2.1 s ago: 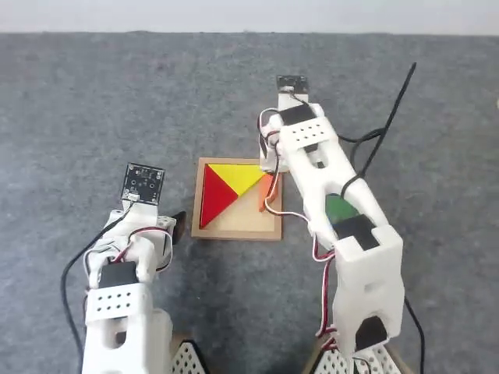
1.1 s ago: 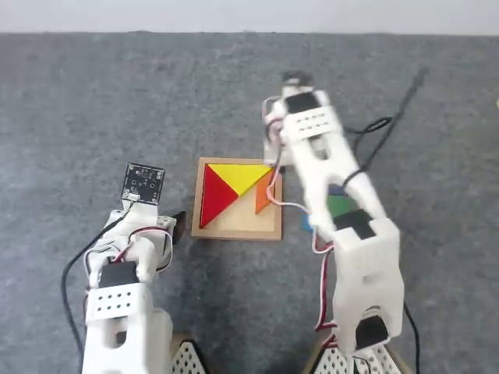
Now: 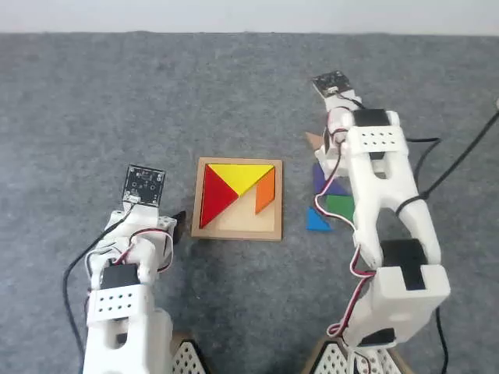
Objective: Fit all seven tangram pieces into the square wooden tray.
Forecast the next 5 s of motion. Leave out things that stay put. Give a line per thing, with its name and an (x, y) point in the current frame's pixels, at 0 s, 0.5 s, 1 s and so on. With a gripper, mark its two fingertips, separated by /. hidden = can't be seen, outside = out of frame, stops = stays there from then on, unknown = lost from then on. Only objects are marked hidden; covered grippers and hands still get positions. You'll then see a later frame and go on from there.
right gripper: (331, 167)/(352, 160) (324, 158)/(344, 144) (319, 160)/(335, 139) (317, 163)/(334, 143) (315, 166)/(332, 147) (308, 164)/(326, 149) (298, 158)/(317, 148) (288, 159)/(308, 149) (290, 158)/(309, 150) (291, 159)/(310, 152) (269, 176)/(289, 171)

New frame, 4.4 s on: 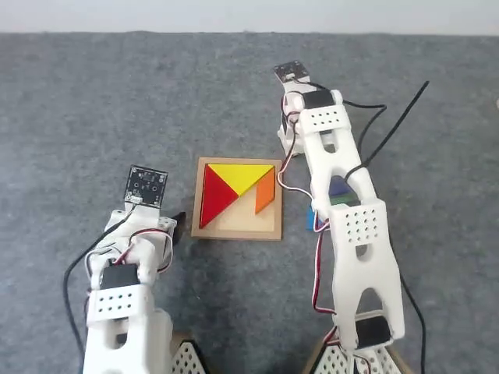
right gripper: (296, 156)/(314, 149) (274, 173)/(293, 167) (252, 190)/(272, 186) (235, 202)/(256, 199) (244, 189)/(268, 185) (287, 172)/(312, 165) (323, 214)/(349, 206) (326, 212)/(351, 205) (325, 209)/(350, 203) (280, 221)/(303, 208) (247, 227)/(268, 209)

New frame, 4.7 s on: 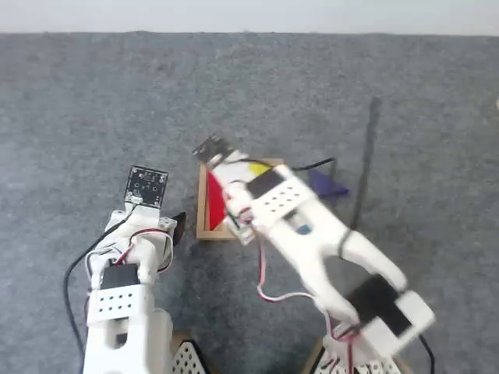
right gripper: (251, 230)/(272, 213) (244, 224)/(265, 207) (236, 219)/(257, 202) (247, 213)/(268, 197) (251, 208)/(271, 194) (257, 200)/(277, 187) (300, 195)/(324, 182) (317, 195)/(339, 181) (317, 194)/(338, 179) (319, 192)/(339, 181) (316, 192)/(337, 184)

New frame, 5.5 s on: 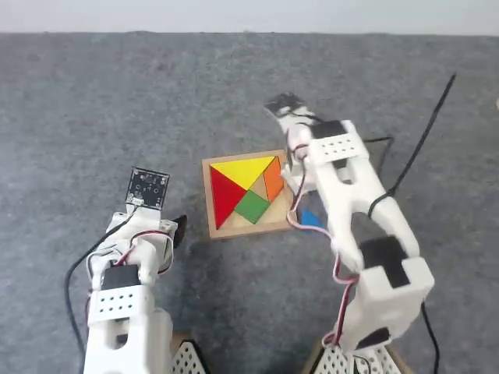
purple triangle: hidden hidden (307, 196) (306, 202) (302, 201) (302, 200) hidden hidden (266, 213) (267, 212) (270, 211)
right gripper: (302, 192)/(322, 180) (299, 192)/(318, 180) (296, 194)/(314, 180) (293, 198)/(311, 185) (290, 197)/(308, 184) (285, 200)/(303, 187) (261, 220)/(279, 206) (270, 222)/(288, 207) (279, 223)/(297, 208) (286, 224)/(305, 209) (293, 225)/(312, 210)

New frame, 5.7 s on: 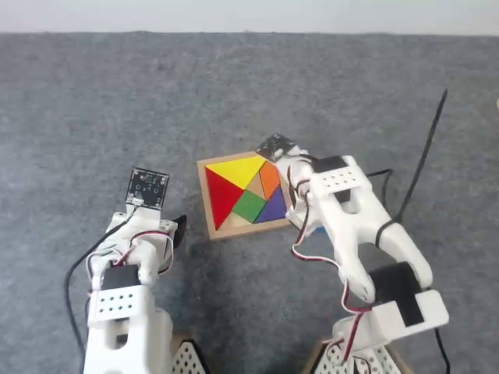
left gripper: (157, 218)/(186, 216) (157, 218)/(186, 216) (157, 218)/(186, 216) (151, 218)/(180, 215) (129, 216)/(158, 210) (109, 220)/(139, 213) stops
right gripper: (302, 226)/(321, 210) (305, 232)/(323, 216) (305, 230)/(323, 215) (295, 221)/(314, 208) (287, 208)/(309, 197) (301, 228)/(323, 215) (300, 236)/(321, 222) (299, 234)/(319, 222) (299, 230)/(319, 223) (299, 224)/(318, 219) (285, 227)/(303, 220)

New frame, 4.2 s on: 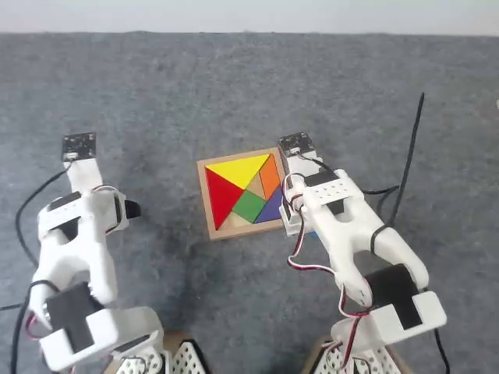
small blue triangle: (311, 226) hidden hidden hidden hidden hidden (232, 221) (239, 214) (238, 214) (237, 212) (237, 207)
right gripper: (299, 229)/(319, 223) (299, 221)/(318, 217) (276, 231)/(293, 222) (254, 240)/(268, 227) (241, 244)/(251, 227) (242, 237)/(244, 218) (241, 231)/(242, 212) (247, 224)/(249, 205) (247, 224)/(249, 205) (248, 221)/(251, 201) (253, 205)/(265, 187)

